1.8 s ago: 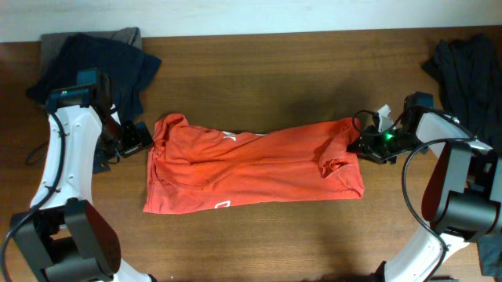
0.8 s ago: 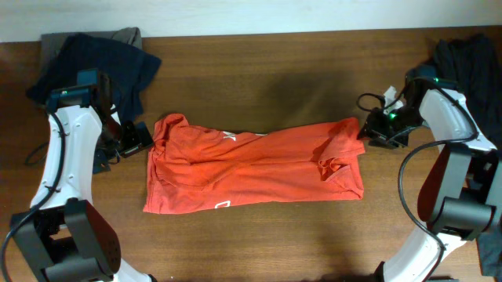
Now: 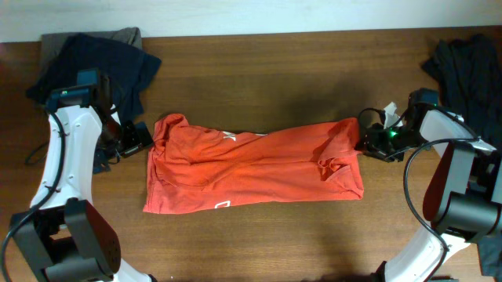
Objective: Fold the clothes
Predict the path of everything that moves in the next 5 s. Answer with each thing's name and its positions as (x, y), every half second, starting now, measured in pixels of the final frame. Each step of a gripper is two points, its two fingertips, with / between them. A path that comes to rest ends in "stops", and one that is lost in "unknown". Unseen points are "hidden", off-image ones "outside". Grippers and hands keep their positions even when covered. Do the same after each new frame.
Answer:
robot's right gripper: (355, 148)/(365, 153) (359, 153)/(359, 153) (352, 139)/(352, 139) (309, 131)/(309, 131) (293, 133)/(307, 137) (323, 143)/(341, 147) (332, 176)/(353, 175) (328, 192)/(342, 191) (318, 194)/(336, 192) (319, 191)/(334, 189) (322, 194)/(335, 192)

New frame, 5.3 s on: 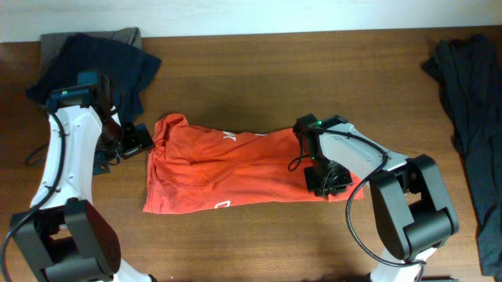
orange-red T-shirt: (249, 168) (249, 168) (247, 168) (246, 168) (246, 168) (246, 168) (244, 168) (251, 168) (273, 168) (270, 169) (262, 170)
robot's right gripper: (325, 196)/(334, 195) (329, 196)/(329, 196) (316, 199)/(316, 199) (305, 195)/(305, 195) (322, 170)/(351, 175) (345, 153)/(377, 162) (330, 157)/(355, 165) (338, 172)/(340, 172) (375, 156)/(376, 156) (344, 155)/(347, 155) (307, 156)/(324, 155)

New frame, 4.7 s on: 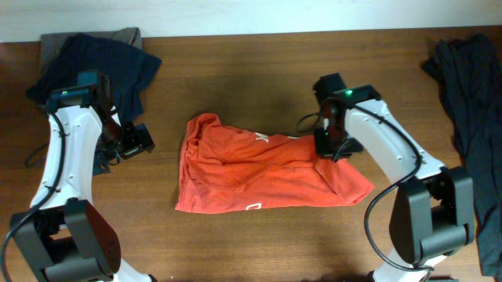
orange-red T-shirt: (267, 170) (260, 170) (262, 169) (262, 168) (261, 168) (261, 168) (261, 169) (260, 169) (258, 169) (255, 169) (251, 169)
robot's right gripper: (329, 156)/(334, 155) (295, 159)/(314, 158) (327, 136)/(334, 137) (331, 138)/(331, 138) (293, 138)/(294, 138) (310, 136)/(316, 137) (303, 166)/(326, 162) (296, 175)/(318, 170) (309, 171)/(311, 170) (310, 163)/(310, 163) (299, 163)/(299, 163)

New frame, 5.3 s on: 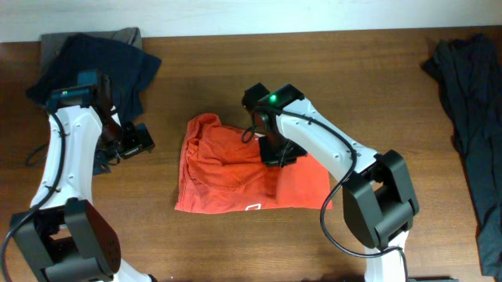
robot's left gripper: (111, 171)/(148, 153) (111, 171)/(148, 153) (111, 171)/(148, 153) (111, 171)/(148, 153) (111, 170)/(148, 153) (140, 157)/(172, 144) (155, 161)/(182, 151) (166, 159)/(191, 149) (185, 158)/(209, 149) (199, 159)/(220, 155) (211, 165)/(211, 164)
robot's right gripper: (282, 164)/(284, 164) (271, 153)/(289, 151) (282, 128)/(282, 128) (273, 141)/(273, 141) (275, 104)/(305, 108) (284, 153)/(323, 150) (276, 182)/(324, 171) (352, 217)/(398, 201) (372, 228)/(416, 209) stops

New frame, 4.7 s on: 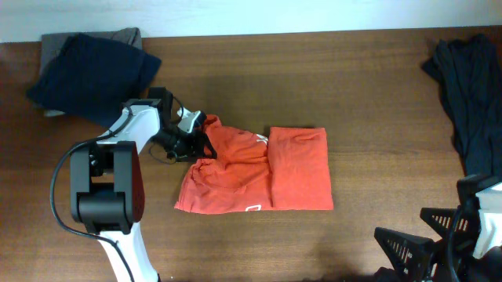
orange-red T-shirt: (256, 168) (256, 171) (191, 171) (194, 166) (197, 163) (204, 163) (213, 164) (219, 165) (229, 169) (239, 173) (239, 171)
robot's left gripper: (205, 161)/(216, 159) (203, 169)/(204, 168) (139, 169)/(140, 168) (138, 142)/(140, 141) (170, 134)/(172, 134) (182, 130)/(184, 130) (199, 133)/(201, 133) (212, 136)/(214, 137) (225, 139)/(227, 139) (239, 149)/(241, 150) (264, 162)/(285, 168)
robot's right gripper: (372, 228)/(416, 209) (372, 228)/(416, 209) (372, 227)/(417, 208) (376, 222)/(422, 204) (376, 221)/(423, 204) (366, 219)/(414, 204) (356, 212)/(407, 203) (355, 209)/(406, 201) stops

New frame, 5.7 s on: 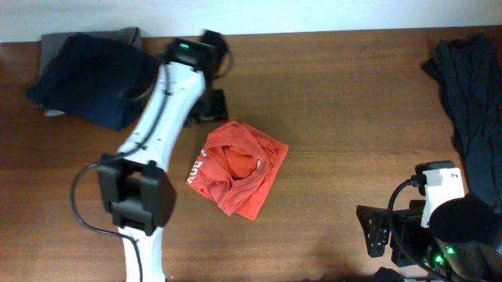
robot's left gripper: (192, 126)/(217, 122) (222, 142)/(246, 139) (235, 151)/(255, 147) (241, 147)/(258, 143) (260, 146)/(276, 144) (272, 147)/(288, 146) (289, 161)/(305, 164) (277, 145)/(297, 146) (260, 142)/(279, 137) (261, 147)/(278, 140) (263, 146)/(280, 138)
robot's right gripper: (355, 208)/(406, 202) (355, 206)/(405, 201) (355, 206)/(405, 201) (355, 206)/(405, 201) (352, 205)/(403, 200) (340, 199)/(392, 194) (342, 202)/(394, 197) stops

